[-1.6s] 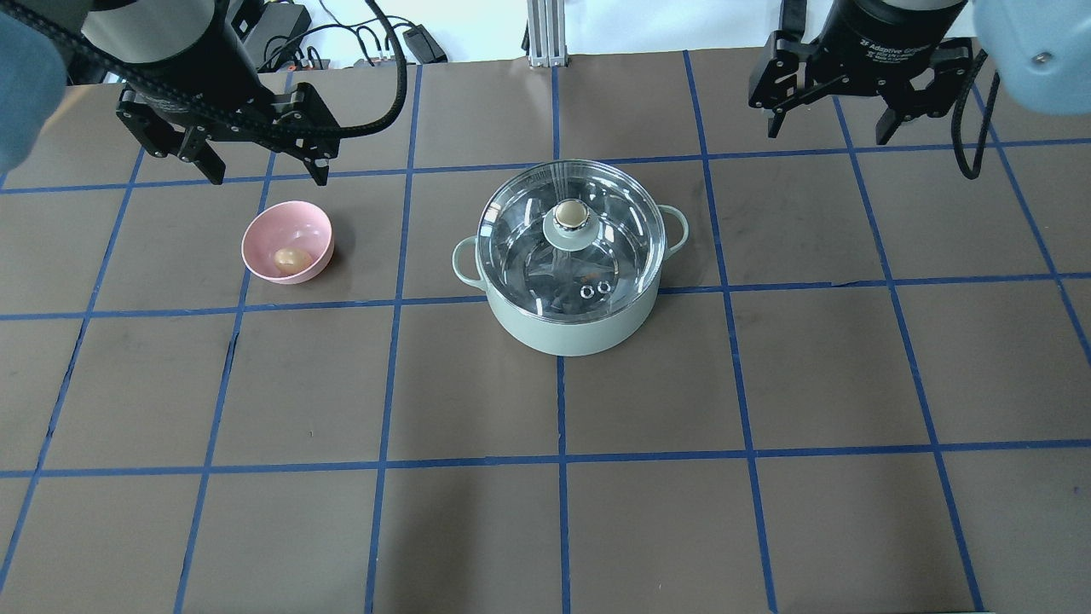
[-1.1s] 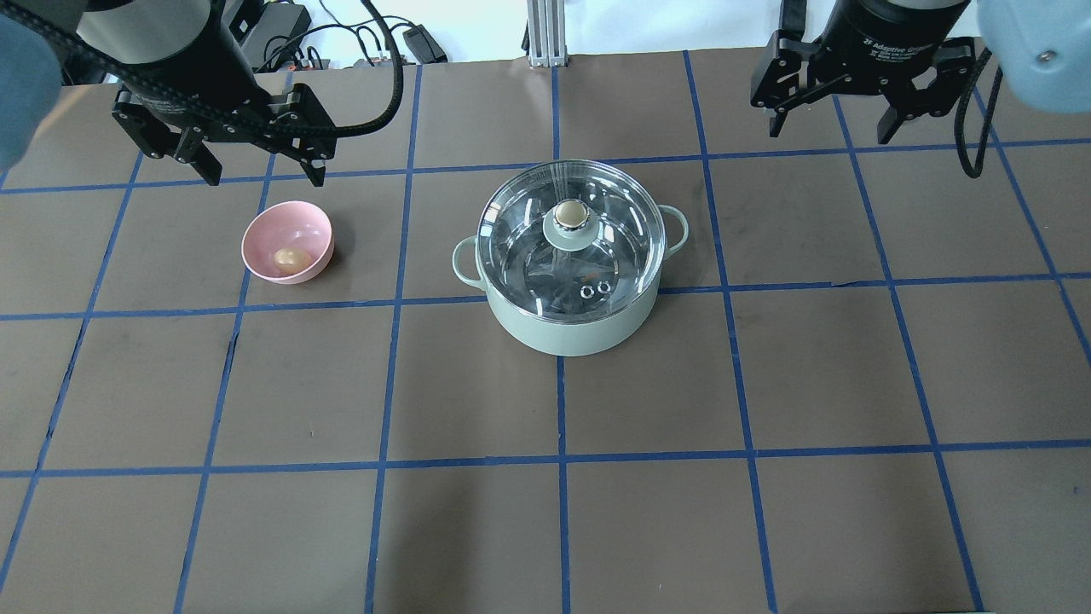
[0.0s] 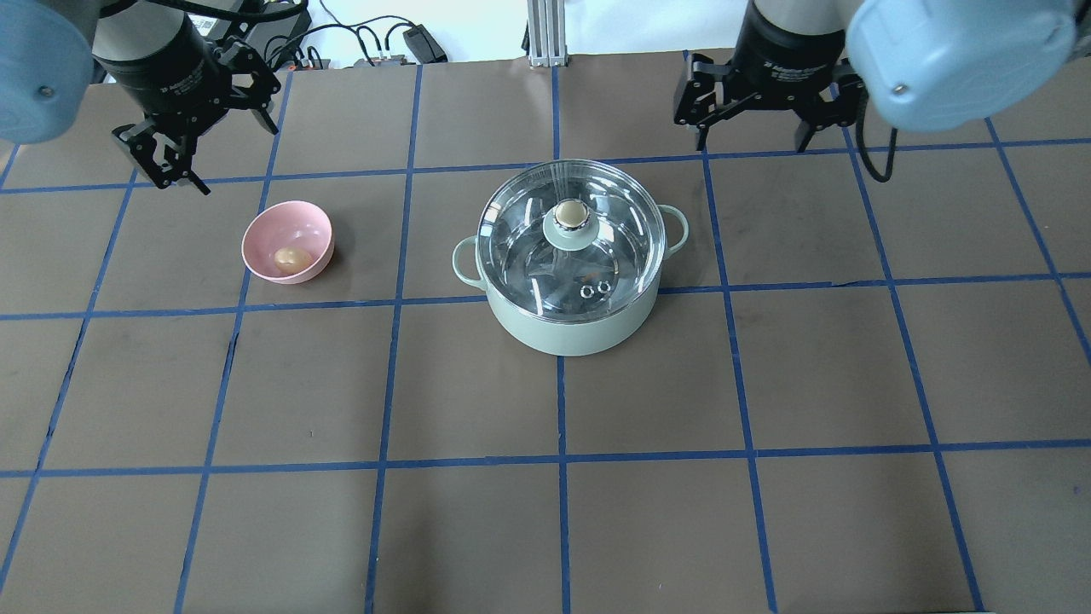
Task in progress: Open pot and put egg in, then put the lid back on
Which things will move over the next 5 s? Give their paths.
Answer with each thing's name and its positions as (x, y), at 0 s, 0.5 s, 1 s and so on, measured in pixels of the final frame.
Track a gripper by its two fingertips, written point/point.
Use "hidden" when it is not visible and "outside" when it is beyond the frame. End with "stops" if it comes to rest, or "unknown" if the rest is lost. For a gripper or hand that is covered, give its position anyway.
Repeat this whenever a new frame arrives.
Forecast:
glass pot lid: (569, 241) (569, 241) (569, 241) (570, 237) (573, 225) (627, 194) (739, 166) (808, 192) (816, 220) (804, 241) (814, 232)
robot's left gripper: (206, 188)/(267, 133) (186, 211)/(235, 155) (226, 225)/(264, 175) (250, 231)/(279, 193) (255, 242)/(283, 206) (254, 247)/(280, 211) (267, 260)/(290, 226) (272, 262)/(293, 232) (274, 267)/(296, 235) (278, 270)/(299, 240) (285, 268)/(300, 246)
robot's right gripper: (702, 147)/(793, 149) (595, 173)/(670, 181) (545, 206)/(615, 214) (542, 227)/(607, 234) (554, 227)/(590, 230) (590, 178)/(629, 180) (765, 135)/(806, 134) (819, 168)/(859, 168) (803, 209)/(840, 212) (790, 235)/(825, 237) (802, 220)/(837, 221)

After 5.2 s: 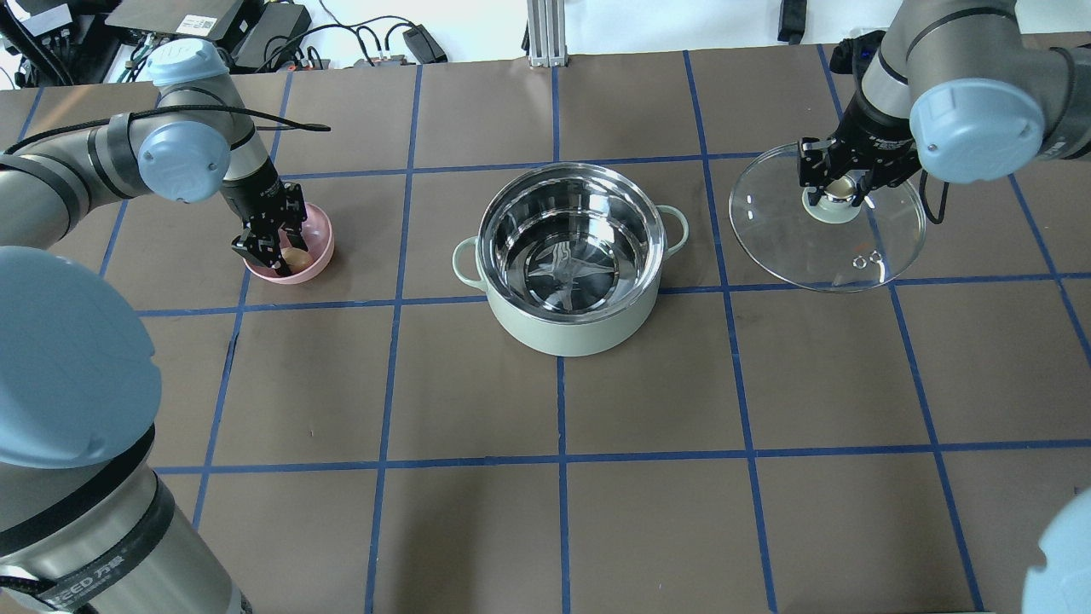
glass pot lid: (829, 217) (820, 214) (815, 213) (815, 212) (817, 210) (817, 209) (817, 208) (817, 207) (801, 205) (763, 203) (725, 201)
brown egg: (295, 259) (301, 252) (302, 245) (283, 227) (324, 191) (470, 192) (572, 207) (591, 244) (588, 265) stops
robot's left gripper: (287, 273)/(303, 251) (294, 269)/(308, 249) (298, 260)/(311, 239) (274, 245)/(289, 222) (317, 203)/(333, 176) (466, 187)/(482, 158) (570, 220)/(583, 192) (582, 252)/(595, 225) (569, 246)/(605, 195) (430, 169)/(498, 142) (275, 144)/(353, 129)
robot's right gripper: (814, 205)/(851, 206) (808, 199)/(846, 201) (804, 199)/(842, 200) (804, 199)/(842, 200) (804, 197)/(842, 198) (804, 197)/(842, 197) (806, 196)/(843, 196) (806, 196)/(844, 195) (808, 194)/(846, 193) (823, 171)/(863, 170) (767, 161)/(812, 165)

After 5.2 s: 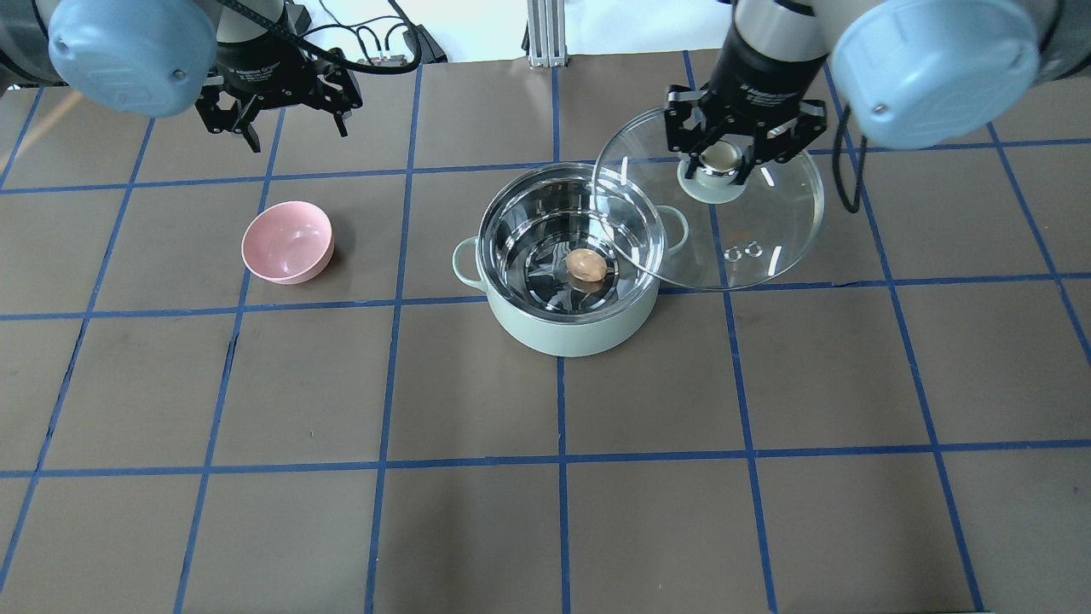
glass pot lid: (707, 200) (606, 222) (568, 244) stops
robot's left gripper: (262, 146)/(341, 131) (242, 138)/(328, 129) (230, 152)/(319, 149) (242, 142)/(330, 140) (270, 158)/(354, 153) (277, 179)/(360, 174) stops
robot's right gripper: (695, 175)/(739, 180) (588, 201)/(629, 206) (550, 228)/(588, 230) (552, 244)/(589, 246) (551, 239)/(588, 241) (558, 234)/(595, 235) (560, 227)/(597, 229) (555, 225)/(592, 228) (553, 228)/(589, 231) (553, 231)/(589, 235) (560, 192)/(626, 201)

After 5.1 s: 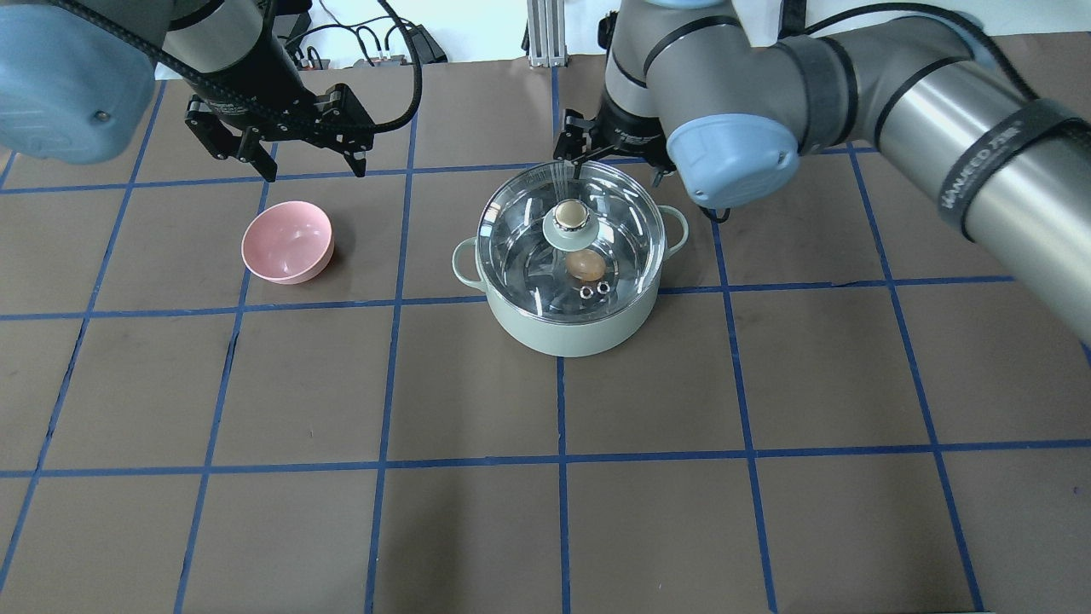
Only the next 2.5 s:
robot's right gripper: (579, 178)/(650, 186) (702, 160)/(781, 161) (753, 176)/(842, 172) (759, 175)/(850, 169) (765, 169)/(856, 159) (763, 165)/(853, 155)

